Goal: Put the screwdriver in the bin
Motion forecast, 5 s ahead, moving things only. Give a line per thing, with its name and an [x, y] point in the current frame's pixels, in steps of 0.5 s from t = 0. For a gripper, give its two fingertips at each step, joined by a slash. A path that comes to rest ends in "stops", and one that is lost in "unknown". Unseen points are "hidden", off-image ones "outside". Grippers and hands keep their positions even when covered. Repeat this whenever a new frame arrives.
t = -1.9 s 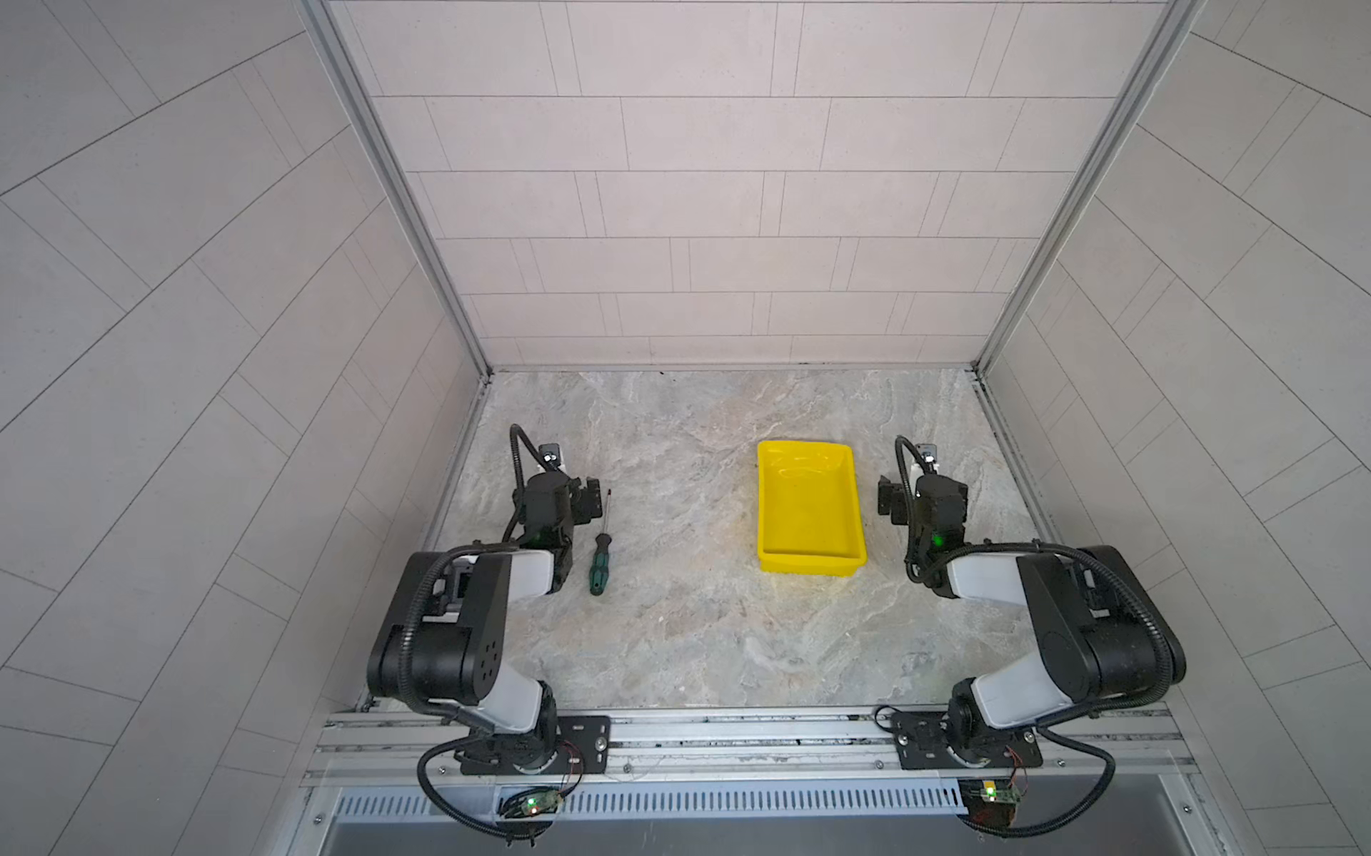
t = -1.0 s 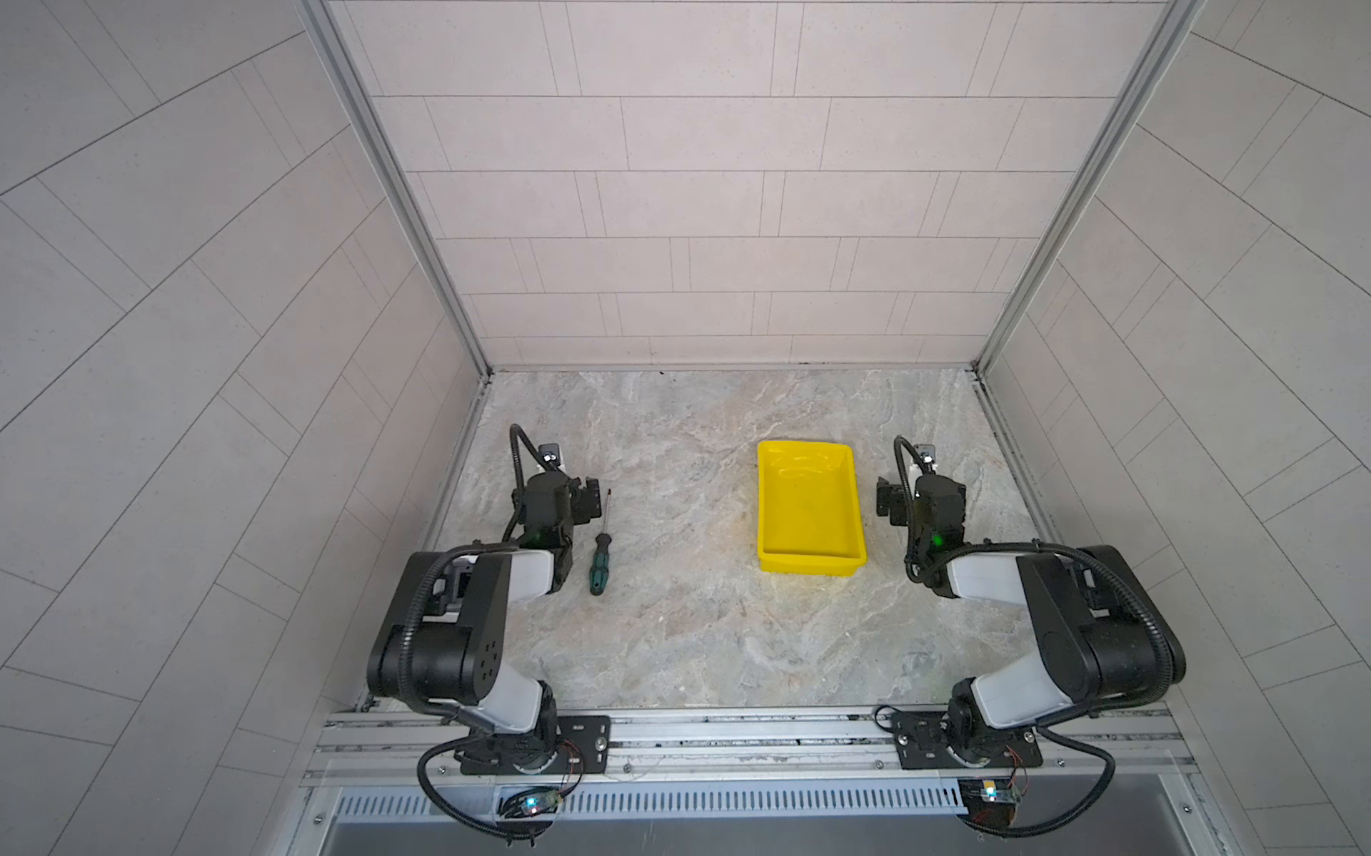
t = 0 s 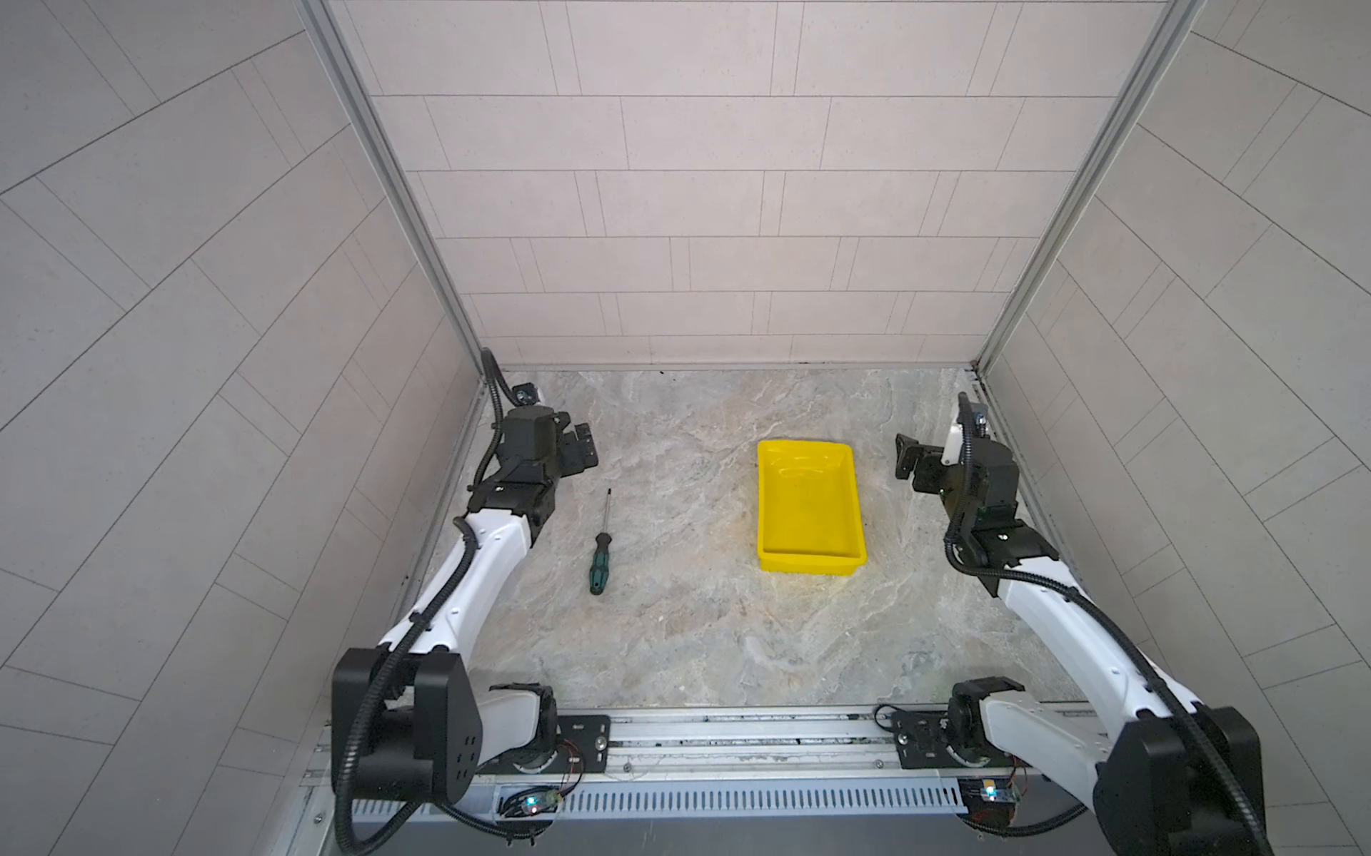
green-handled screwdriver: [602, 550] [602, 550] [602, 550] [602, 550] [607, 548] [623, 526] [713, 475] [792, 473] [796, 510] stops
left gripper: [587, 428]/[593, 462] [592, 501]/[608, 512] [594, 553]/[616, 549] [592, 556]/[616, 554] [598, 555]/[619, 554] [613, 534]/[633, 534] [700, 484]/[720, 487] [779, 480]/[797, 487] [783, 517]/[800, 525] [786, 519]/[807, 530] [802, 496]/[814, 515]
right gripper: [900, 439]/[898, 475] [888, 461]/[895, 494] [880, 478]/[892, 510] [879, 481]/[891, 514] [877, 481]/[891, 514] [875, 481]/[890, 514] [868, 483]/[883, 512] [869, 482]/[882, 511] [878, 481]/[890, 511] stops

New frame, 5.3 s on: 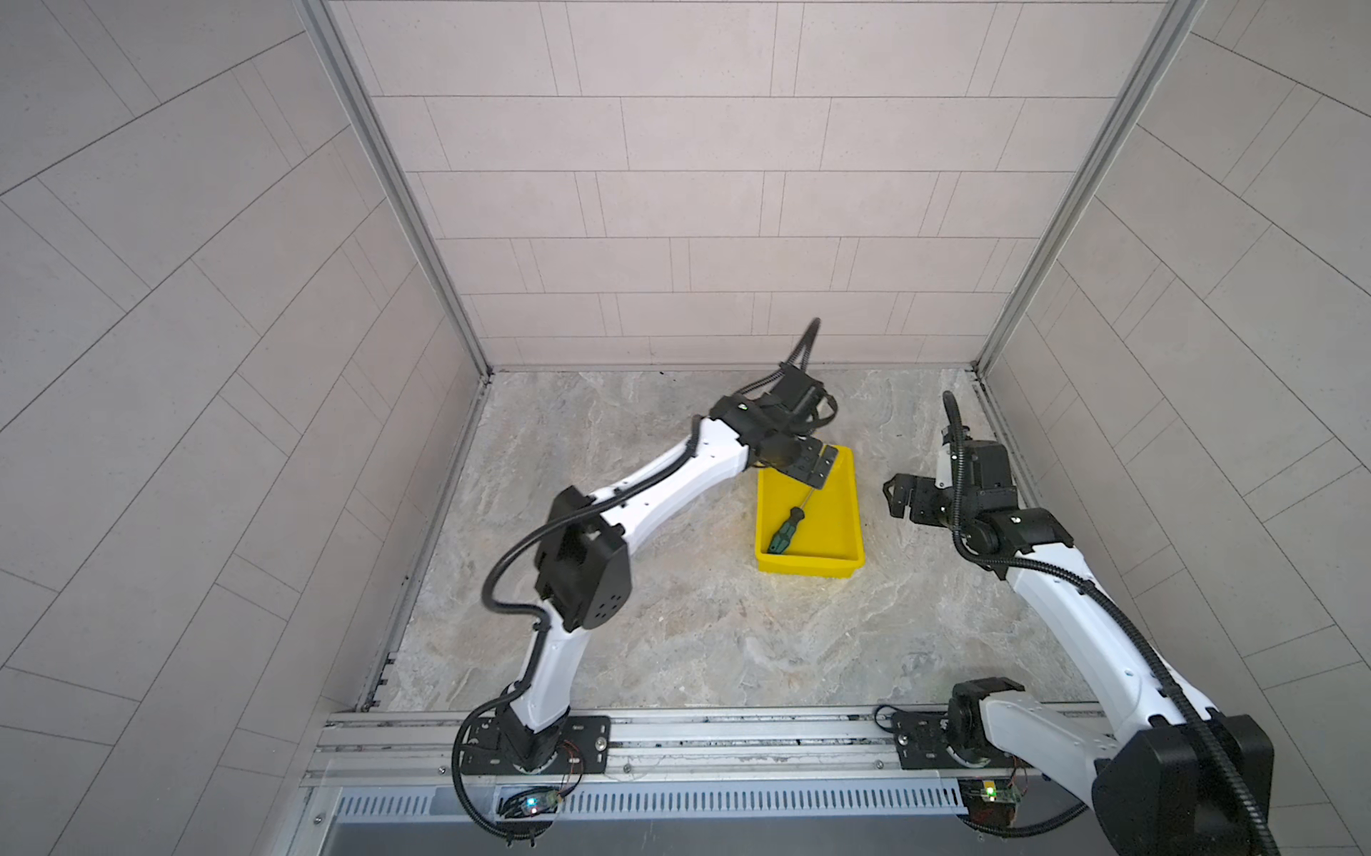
left gripper: [831, 452]/[818, 484] [681, 440]/[675, 476] [606, 477]/[605, 511] [587, 484]/[590, 516] [591, 485]/[595, 516] stops

